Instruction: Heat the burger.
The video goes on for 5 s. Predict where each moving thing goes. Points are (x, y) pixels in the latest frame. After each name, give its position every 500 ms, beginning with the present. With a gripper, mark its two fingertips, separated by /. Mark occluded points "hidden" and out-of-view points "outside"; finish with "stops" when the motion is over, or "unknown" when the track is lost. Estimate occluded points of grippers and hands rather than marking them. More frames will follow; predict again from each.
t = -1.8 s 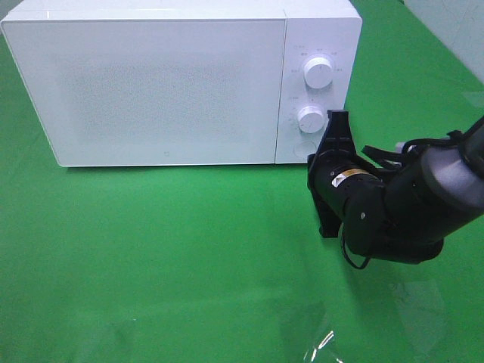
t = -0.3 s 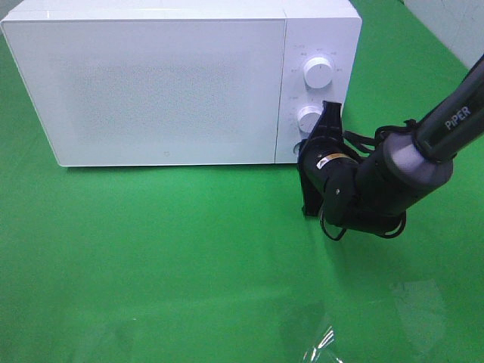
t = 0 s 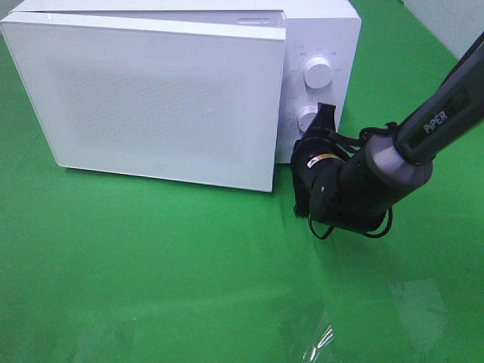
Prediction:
white microwave door: (151, 102) (117, 136) (82, 171) (76, 178) stops
right gripper: (303, 147)/(303, 151) (304, 147)/(304, 151) (305, 147)/(305, 151) (302, 151)/(302, 156) (299, 157)/(299, 162) (297, 169)/(298, 174) (295, 181)/(297, 185) (314, 191)/(317, 192) (327, 203)/(330, 207) (330, 177)/(346, 208) (322, 149)/(346, 209)

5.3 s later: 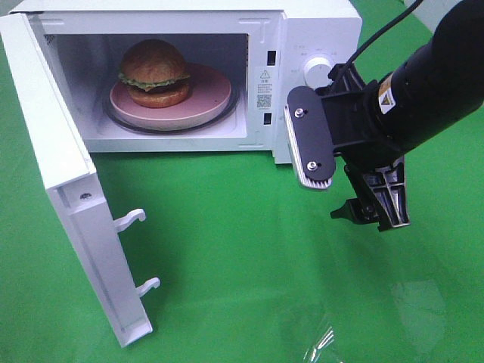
pink plate: (171, 96) (171, 96) (171, 96) (171, 96) (171, 96) (171, 96) (171, 96) (171, 96) (171, 96) (172, 96) (181, 97)
burger with lettuce: (154, 74) (154, 74) (154, 74) (154, 74) (154, 74) (154, 74) (154, 74) (154, 74) (154, 74) (156, 75) (164, 75)
right gripper: (310, 140)/(331, 215) (265, 116)/(285, 186) (230, 94)/(249, 158) (215, 91)/(231, 152) (202, 91)/(214, 150) (190, 92)/(201, 150) (181, 94)/(190, 151) (177, 97)/(185, 152) (174, 100)/(181, 154) (178, 118)/(180, 130) (183, 120)/(184, 130)

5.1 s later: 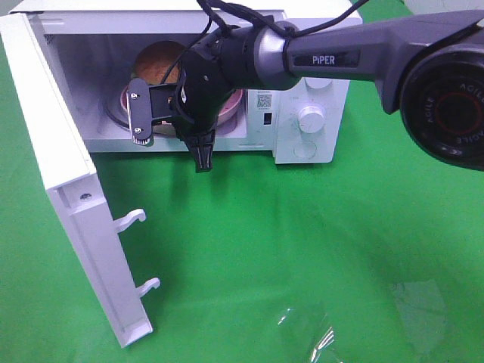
pink plate: (182, 97) (180, 106) (178, 116) (190, 123) (201, 130) (233, 141) (277, 156) (341, 165) (426, 170) (470, 178) hidden
burger with lettuce: (166, 76) (161, 84) (157, 92) (166, 98) (176, 103) (205, 111) (247, 121) (310, 122) (398, 119) (445, 126) hidden
right gripper: (184, 121)/(185, 130) (188, 131)/(191, 140) (193, 141)/(196, 150) (213, 149)/(216, 159) (233, 158)/(236, 168) (267, 176)/(272, 188) (312, 200)/(319, 216) (374, 216)/(381, 235) (426, 218)/(433, 240) outside outside

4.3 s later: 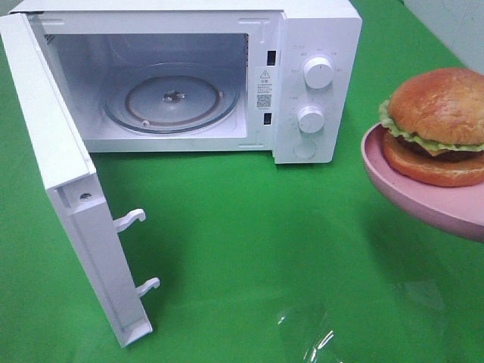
pink plate: (470, 178) hidden hidden hidden hidden hidden hidden (482, 246) (482, 255) (482, 265) (482, 274)
right gripper: outside outside outside outside outside (482, 208)/(482, 219) (482, 231)/(482, 242) (478, 238)/(473, 249) (471, 247)/(464, 257) (464, 256)/(455, 266) (458, 264)/(444, 274)

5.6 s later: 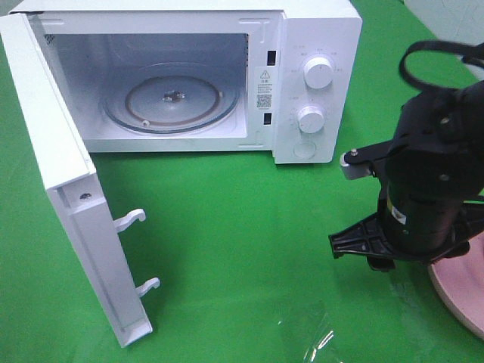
right gripper: (443, 251)/(382, 266) (480, 234)/(408, 245) (482, 258)/(443, 258) outside outside outside outside outside outside outside outside

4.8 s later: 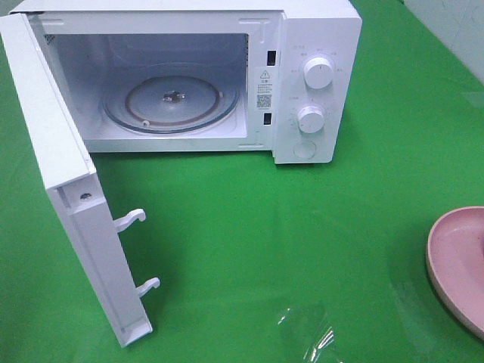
white microwave door: (76, 178) (76, 178) (76, 178) (81, 176) (99, 164) (147, 117) (153, 96) (154, 95) stops
left gripper: outside outside outside outside (54, 127)/(57, 131) (126, 109)/(131, 113) (186, 82)/(191, 85) (224, 67)/(229, 70) (241, 101)/(248, 104) (258, 134)/(266, 139) (275, 168)/(284, 173)

